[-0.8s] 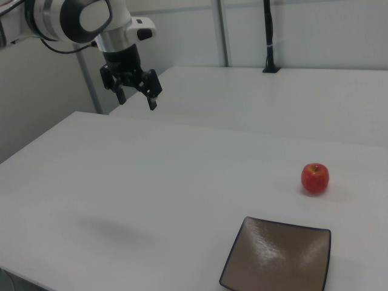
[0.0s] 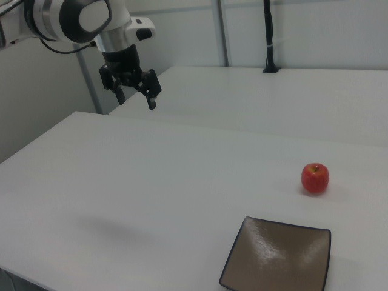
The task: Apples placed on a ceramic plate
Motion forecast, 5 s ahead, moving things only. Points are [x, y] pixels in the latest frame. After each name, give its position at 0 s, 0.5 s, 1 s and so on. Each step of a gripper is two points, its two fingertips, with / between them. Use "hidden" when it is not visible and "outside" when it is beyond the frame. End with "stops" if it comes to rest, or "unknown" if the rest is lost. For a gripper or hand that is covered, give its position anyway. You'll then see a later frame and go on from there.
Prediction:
red apple: [315, 178] [315, 178] [315, 178] [315, 178] [315, 178] [315, 178] [315, 178] [315, 178] [315, 177] [309, 163] [298, 137]
gripper: [153, 108]/[125, 103] [151, 112]/[123, 107] [158, 115]/[130, 111] [217, 100]/[191, 98] [269, 102]/[242, 98] [302, 125]/[276, 120] [317, 149]/[291, 143] [327, 167]/[300, 162] [326, 172]/[305, 169] [325, 169]/[307, 169] [313, 131]/[295, 131]

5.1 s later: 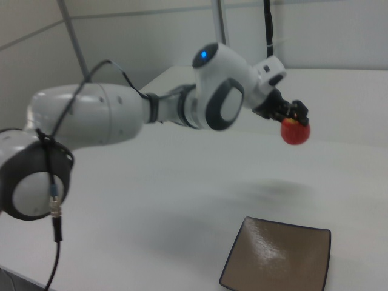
red apple: [295, 129] [259, 115] [243, 142] [247, 179] [268, 221] [277, 241] [281, 252] [286, 262] [288, 266] stops
gripper: [306, 123]/[287, 123] [272, 109]/[254, 106] [244, 122]/[222, 118] [259, 182]/[234, 181] [283, 218]/[258, 219] [287, 235]/[262, 235] [292, 234]/[254, 235] [291, 229]/[254, 231] [270, 181]/[233, 177] [224, 131]/[187, 120] [164, 107]/[136, 95]

